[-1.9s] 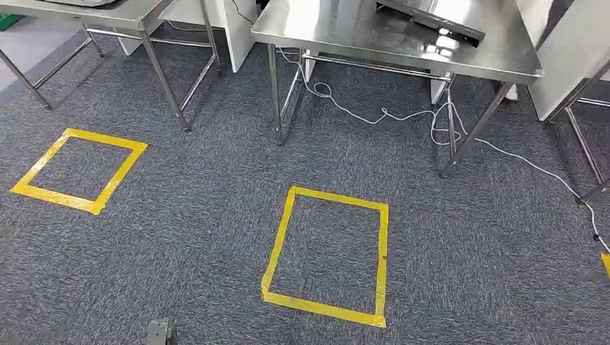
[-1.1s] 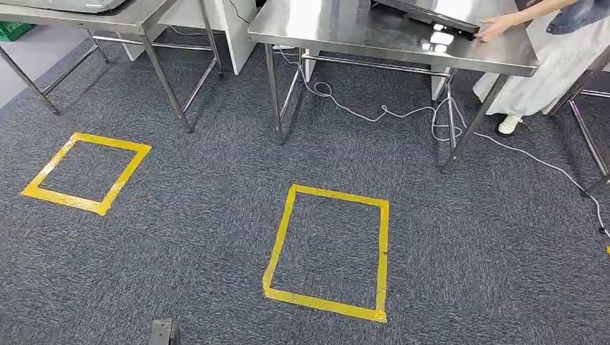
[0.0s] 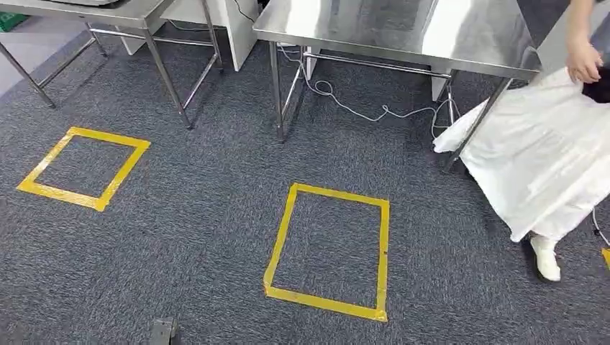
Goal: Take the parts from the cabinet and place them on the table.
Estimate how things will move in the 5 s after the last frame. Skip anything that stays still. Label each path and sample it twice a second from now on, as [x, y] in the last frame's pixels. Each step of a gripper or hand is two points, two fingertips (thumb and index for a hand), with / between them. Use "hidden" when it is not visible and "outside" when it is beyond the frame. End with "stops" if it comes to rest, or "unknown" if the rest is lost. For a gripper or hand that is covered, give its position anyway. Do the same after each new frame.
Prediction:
left robot gripper: [160, 320]/[176, 320] [161, 321]/[178, 322] [163, 322]/[180, 324] [164, 322]/[181, 324] [163, 321]/[180, 322] [167, 321]/[183, 322] [171, 320]/[187, 321] [173, 318]/[189, 320] [171, 317]/[187, 319] [170, 322]/[187, 324] [173, 324]/[189, 326]
standing person's left hand: [600, 66]/[598, 80] outside outside outside outside outside outside outside outside [457, 102]/[448, 106] [352, 89]/[343, 92]
standing person's right hand: outside outside outside outside outside outside outside outside outside [529, 155]/[537, 161] [404, 132]/[410, 139]
seated person's left hand: outside outside outside outside [582, 173]/[575, 179] [545, 149]/[538, 155] [490, 116]/[483, 121] [434, 91]/[429, 96] [383, 81]/[379, 87] [327, 70]/[323, 77] [275, 67]/[272, 74]
seated person's right hand: outside outside outside outside outside outside outside [554, 151]/[555, 157] [495, 121]/[497, 128] [435, 95]/[438, 102] outside

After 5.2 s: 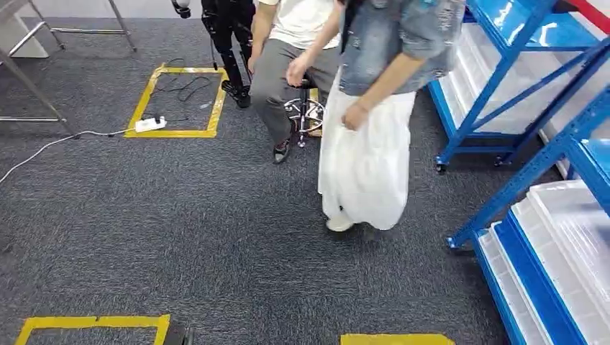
long black plastic part: hidden [604, 183] [586, 174] [537, 157] [489, 136] [418, 109] [359, 96] [294, 87] [247, 87] [213, 88] [184, 92]
standing person's left hand: [299, 82]/[291, 85] [255, 81]/[250, 87] outside outside outside outside outside outside outside outside outside
standing person's right hand: [342, 120]/[347, 128] [150, 131]/[158, 139] [77, 133]/[89, 145] outside outside outside outside outside outside outside outside
seated person's left hand: [254, 67]/[252, 74] outside [142, 90]/[139, 96] [78, 114]/[75, 121] [15, 139]/[12, 146] outside outside outside outside outside outside
seated person's right hand: outside [296, 71]/[302, 78] [251, 71]/[257, 79] [196, 82]/[204, 89] [142, 92]/[152, 99] [85, 118]/[95, 122] [31, 139]/[42, 143] outside outside outside outside

